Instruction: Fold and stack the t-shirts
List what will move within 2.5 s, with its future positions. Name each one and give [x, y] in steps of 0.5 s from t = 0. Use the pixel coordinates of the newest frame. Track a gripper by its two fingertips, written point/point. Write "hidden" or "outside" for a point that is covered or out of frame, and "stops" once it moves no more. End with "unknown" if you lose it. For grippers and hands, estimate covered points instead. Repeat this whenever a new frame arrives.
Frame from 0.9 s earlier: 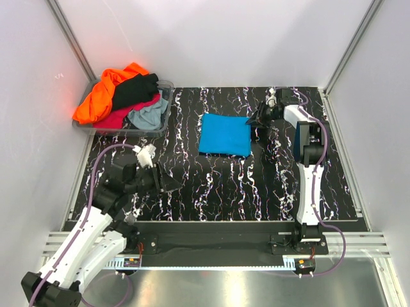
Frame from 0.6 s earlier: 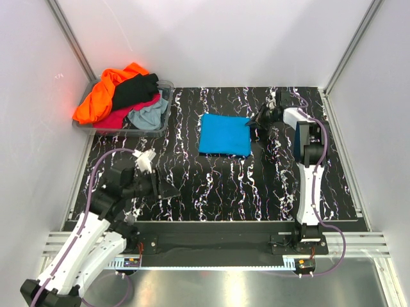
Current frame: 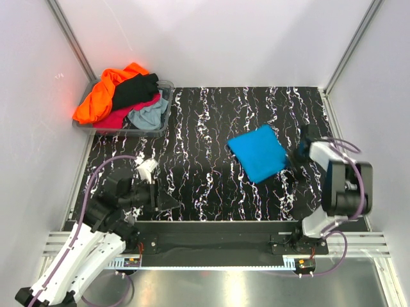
folded blue t-shirt: [258, 153] [298, 174] [317, 188] [319, 190] stops
robot's left gripper: [174, 203]/[179, 204] [178, 210]/[183, 212] [178, 213]/[183, 217] [177, 214]/[183, 218] [177, 211]/[184, 214] [175, 197]/[186, 198]
robot's right gripper: [286, 165]/[286, 165] [327, 188]/[327, 188] [343, 208]/[343, 208] [348, 204]/[350, 214] [309, 143]/[319, 155] [237, 175]/[253, 184]

